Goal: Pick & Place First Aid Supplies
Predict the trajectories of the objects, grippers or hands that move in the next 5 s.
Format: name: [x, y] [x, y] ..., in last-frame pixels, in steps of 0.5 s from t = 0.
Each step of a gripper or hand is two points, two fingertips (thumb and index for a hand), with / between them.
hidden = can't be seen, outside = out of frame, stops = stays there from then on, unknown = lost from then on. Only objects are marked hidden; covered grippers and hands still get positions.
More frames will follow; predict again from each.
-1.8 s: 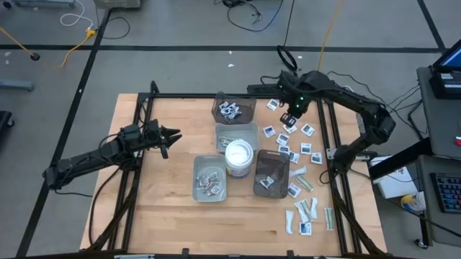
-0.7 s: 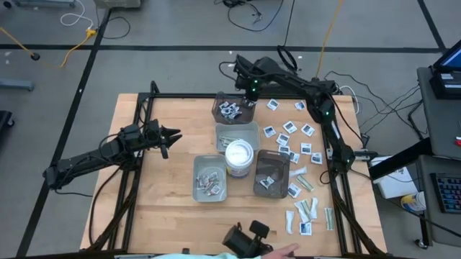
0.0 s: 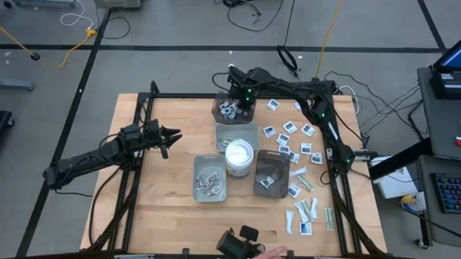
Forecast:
robot's right gripper: [241, 110]/[243, 107] [249, 105]/[254, 97] [276, 121]/[282, 115] [285, 133]/[290, 126] [290, 163]/[291, 153] [303, 197]/[305, 187] [304, 226]/[308, 216] [304, 236]/[307, 225] [305, 235]/[307, 226] [306, 230]/[306, 230] [315, 213]/[315, 213]

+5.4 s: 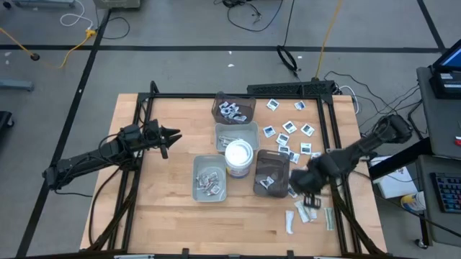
human hand: outside outside outside [296, 256]/[304, 250] [277, 255]/[277, 243] [270, 257]/[265, 245] [277, 257]/[280, 250] [313, 254]/[322, 245] [347, 250]/[358, 238] [351, 251]/[358, 238] [344, 254]/[352, 241]
robot's right gripper: [308, 190]/[308, 190] [298, 155]/[298, 155] [293, 128]/[293, 128] [259, 103]/[259, 103] [245, 107]/[245, 107] [241, 110]/[242, 107] [244, 106]/[248, 99] [267, 98]/[272, 93] [294, 97]/[300, 93] [297, 99]/[303, 96] [294, 108]/[300, 105]

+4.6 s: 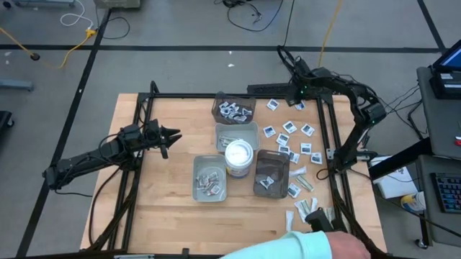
square blue-white wipe packet: [300, 106] [300, 106] [298, 106] [292, 107] [282, 108] [273, 109] [245, 110] [242, 115] stops
human hand: [351, 252]/[357, 239] [343, 254]/[351, 242] [344, 256]/[351, 244] [336, 257]/[344, 247] [319, 257]/[329, 250] [303, 258]/[313, 254] [265, 258]/[272, 252] [257, 258]/[265, 253] outside outside outside
robot's right gripper: [296, 101]/[302, 98] [294, 108]/[300, 106] [296, 107]/[296, 107] [304, 102]/[304, 102] [299, 103]/[299, 103] [275, 105]/[275, 105] [247, 107]/[247, 107] [244, 115]/[244, 114] [248, 113]/[251, 106] [261, 110]/[265, 105] [267, 120]/[271, 114]

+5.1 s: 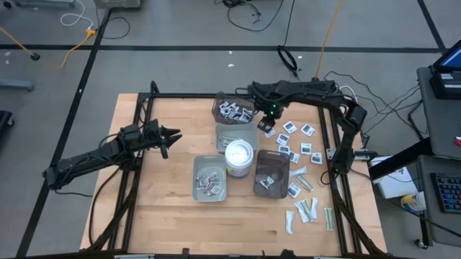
square blue-white wipe packet: [269, 132] hidden hidden hidden hidden hidden hidden [241, 112] stops
human hand: outside outside outside outside outside outside [266, 258]/[272, 252] [265, 255]/[259, 243] [266, 256]/[261, 244] [269, 258]/[274, 252] outside
robot's right gripper: [269, 123]/[272, 117] [268, 130]/[271, 125] [268, 133]/[271, 130] [269, 132]/[269, 132] [275, 124]/[275, 124] [269, 115]/[269, 115] [254, 104]/[254, 104] [244, 106]/[244, 106] [241, 108]/[242, 106] [247, 109]/[251, 101] [260, 114]/[264, 107]

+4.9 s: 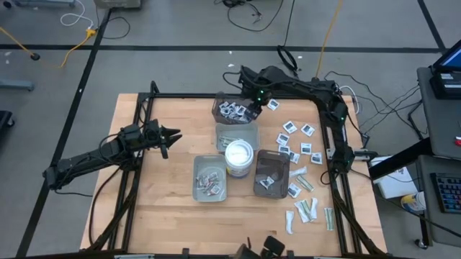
robot's right gripper: [256, 111]/[261, 105] [278, 132]/[281, 124] [301, 149]/[301, 141] [306, 159]/[305, 151] [307, 166]/[303, 158] [299, 171]/[297, 163] [301, 170]/[299, 165] [300, 171]/[300, 171] [299, 176]/[298, 172] [299, 173]/[299, 173] [309, 166]/[309, 166]

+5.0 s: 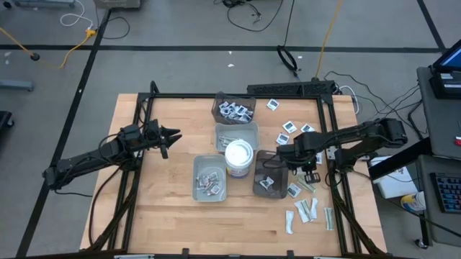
long white wrapped bandage: [302, 170] [306, 153] [279, 140] [265, 137] [250, 135] [245, 137] stops
robot's right gripper: [309, 166]/[309, 166] [318, 149]/[318, 149] [290, 138]/[290, 138] [257, 128]/[257, 128] [249, 130]/[249, 130] [249, 132]/[249, 124] [258, 127]/[263, 121] [278, 141]/[285, 136] [293, 160]/[299, 154] [303, 172]/[309, 166] [308, 189]/[313, 182]

